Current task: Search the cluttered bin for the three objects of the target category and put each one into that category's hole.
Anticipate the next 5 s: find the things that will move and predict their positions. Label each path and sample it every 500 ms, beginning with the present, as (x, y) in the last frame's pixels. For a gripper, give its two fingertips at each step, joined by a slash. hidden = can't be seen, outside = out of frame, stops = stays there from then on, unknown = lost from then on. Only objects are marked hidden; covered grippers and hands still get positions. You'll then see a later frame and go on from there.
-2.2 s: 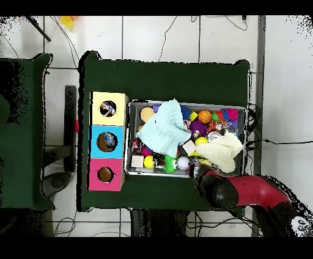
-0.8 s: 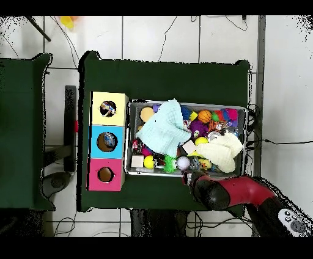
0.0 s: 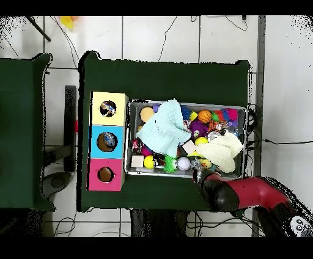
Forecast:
white baseball: (183, 163) (179, 159) (181, 156) stops
gripper: (194, 168)/(203, 167) (187, 170)/(196, 169) (191, 169)/(191, 169) (190, 170)/(193, 169) (189, 170)/(197, 169) (197, 166)/(205, 165) (199, 164)/(208, 164) (192, 163)/(200, 163) (189, 164)/(198, 163) (189, 163)/(198, 162) (191, 160)/(199, 160)

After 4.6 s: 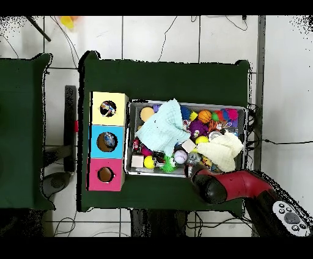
gripper: (189, 163)/(198, 163) (191, 161)/(199, 161) (188, 156)/(197, 156) (191, 149)/(193, 149) (194, 147)/(194, 147) (187, 147)/(196, 148) (171, 151)/(180, 150) (168, 163)/(177, 162) (170, 170)/(179, 169) (172, 167)/(182, 165) (149, 175)/(158, 173)

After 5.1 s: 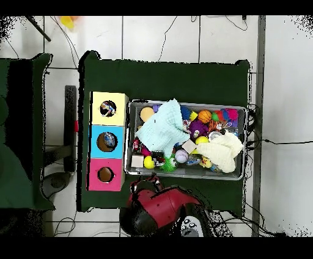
gripper: (145, 175)/(155, 173) (156, 176)/(165, 174) (178, 178)/(188, 179) (180, 180)/(189, 180) (179, 182)/(188, 183) (180, 181)/(188, 181) (182, 179)/(191, 179) (184, 179)/(194, 179) (182, 174)/(191, 174) (180, 171)/(189, 171) (178, 171)/(187, 171)

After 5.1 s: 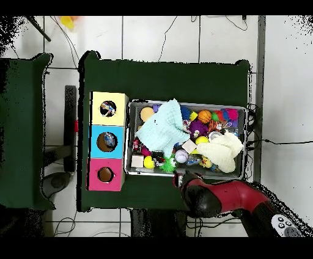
clear plastic capsule ball: (194, 160) (194, 160) (194, 160) (194, 160) (194, 160) (194, 160) (195, 159) (196, 158) (196, 156) (194, 155) (194, 153)
gripper: (179, 171)/(188, 170) (184, 172)/(193, 172) (188, 172)/(197, 171) (193, 170)/(202, 168) (196, 170)/(204, 169) (196, 167)/(204, 166) (195, 164)/(203, 163) (196, 163)/(204, 162) (194, 161)/(203, 161) (193, 159)/(202, 159) (193, 159)/(202, 158)

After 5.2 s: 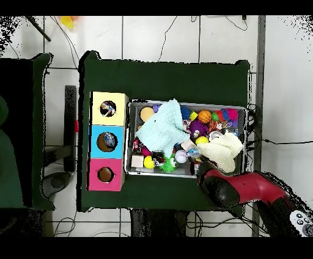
clear plastic capsule ball: (194, 151) (194, 149) (193, 149) (199, 121) (201, 112) stops
gripper: (193, 157)/(202, 157) (191, 150)/(200, 149) (186, 148)/(195, 148) (178, 147)/(187, 146) (176, 149)/(185, 148) (184, 149)/(193, 149) (194, 147)/(203, 147) (192, 144)/(201, 144) (178, 137)/(187, 136) (185, 127)/(195, 127) (192, 118)/(201, 119)

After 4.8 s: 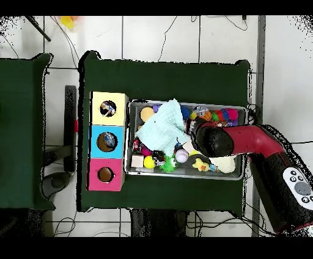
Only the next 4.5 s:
light blue cloth: (163, 129) (163, 129) (161, 129) (160, 129) (160, 129) (159, 130) (157, 130) stops
small brown and white toy: (186, 126) (186, 126) (183, 126) (182, 127) (181, 127) (179, 128) (175, 127) (173, 127) (173, 130) (162, 130)
gripper: (191, 120)/(200, 120) (189, 121)/(198, 121) (180, 124)/(190, 124) (185, 125)/(185, 125) (185, 126)/(185, 126) (184, 126)/(184, 126) (180, 129)/(180, 129) (176, 134)/(176, 134) (183, 138)/(183, 138) (177, 136)/(177, 136)

